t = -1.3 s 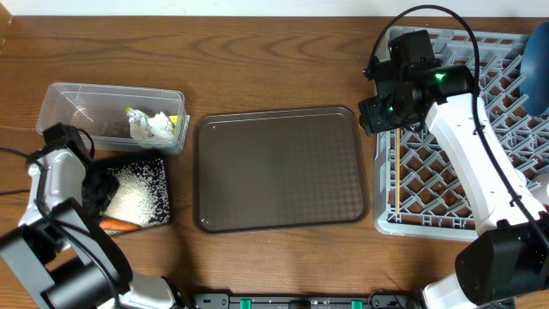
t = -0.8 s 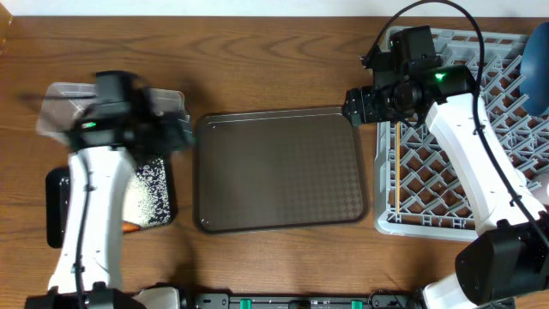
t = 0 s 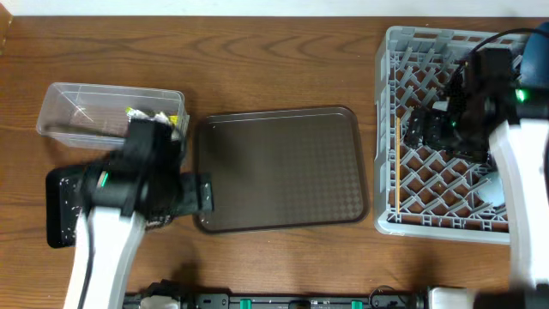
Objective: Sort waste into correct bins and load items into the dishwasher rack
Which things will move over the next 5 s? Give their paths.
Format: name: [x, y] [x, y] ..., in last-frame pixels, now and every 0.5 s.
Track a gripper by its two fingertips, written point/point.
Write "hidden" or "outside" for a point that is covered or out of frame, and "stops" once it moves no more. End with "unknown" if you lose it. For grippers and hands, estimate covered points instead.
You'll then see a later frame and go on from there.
robot's left gripper: [167, 201]/[211, 195] [141, 212]/[191, 207] [139, 212]/[189, 207] [138, 212]/[189, 207] [139, 212]/[189, 207] [139, 213]/[189, 207] [139, 213]/[189, 207] [139, 212]/[189, 207] [132, 195]/[183, 189] [152, 174]/[197, 172] [156, 175]/[202, 177]
robot's right gripper: [405, 137]/[451, 149] [417, 179]/[467, 188] [418, 201]/[469, 210] [432, 197]/[486, 205] [426, 176]/[480, 177] [408, 173]/[457, 173] [404, 176]/[452, 175] stops

